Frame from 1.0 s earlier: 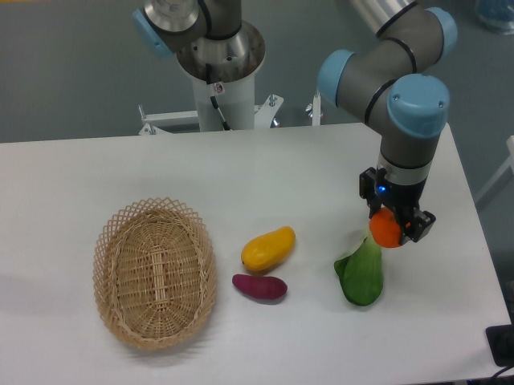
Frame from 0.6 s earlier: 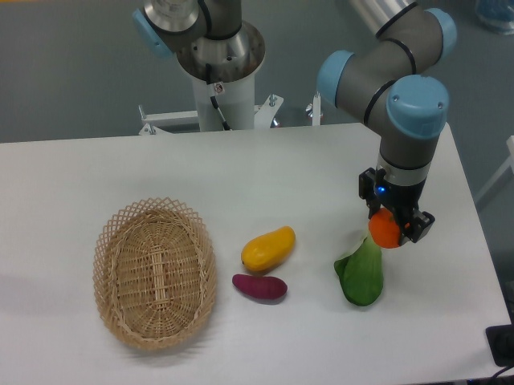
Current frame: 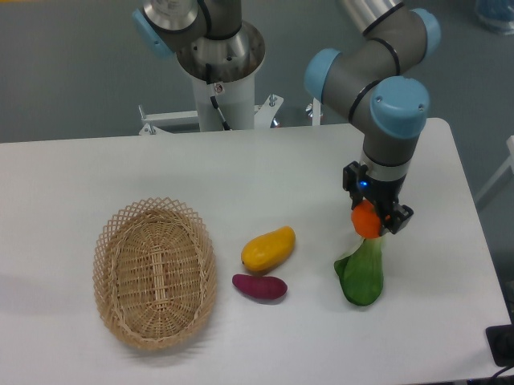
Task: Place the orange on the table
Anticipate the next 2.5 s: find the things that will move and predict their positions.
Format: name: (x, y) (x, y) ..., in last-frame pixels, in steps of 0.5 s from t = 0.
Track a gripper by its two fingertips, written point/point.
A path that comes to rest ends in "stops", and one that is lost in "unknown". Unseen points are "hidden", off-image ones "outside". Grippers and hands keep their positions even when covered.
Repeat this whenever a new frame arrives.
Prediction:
orange: (369, 219) (348, 211) (321, 204) (308, 194) stops
gripper: (379, 231)/(359, 212) (356, 221)/(338, 202) (330, 215)/(314, 196) (315, 205)/(299, 185) (319, 207)/(296, 179) (326, 210)/(301, 180)

